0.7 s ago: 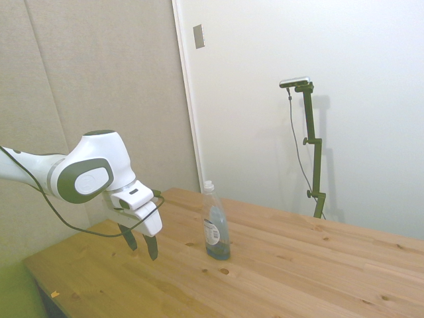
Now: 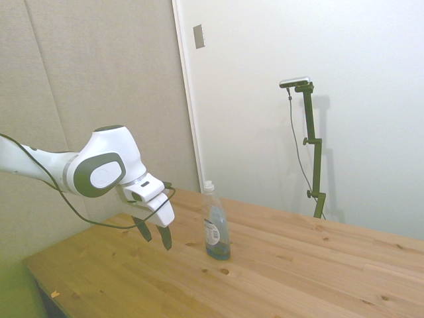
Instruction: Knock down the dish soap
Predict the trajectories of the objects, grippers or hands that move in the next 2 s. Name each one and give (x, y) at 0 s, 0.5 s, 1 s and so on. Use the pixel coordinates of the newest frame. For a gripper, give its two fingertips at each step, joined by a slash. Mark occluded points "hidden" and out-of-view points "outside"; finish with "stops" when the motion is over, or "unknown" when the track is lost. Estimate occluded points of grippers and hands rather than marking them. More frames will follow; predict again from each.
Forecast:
clear bottle of blue dish soap: (216, 227) (216, 227) (219, 225) (233, 222) (245, 224)
gripper: (170, 243)/(153, 236) (190, 234)/(180, 230) (205, 224)/(201, 222) (230, 212)/(230, 212) (251, 205)/(251, 205)

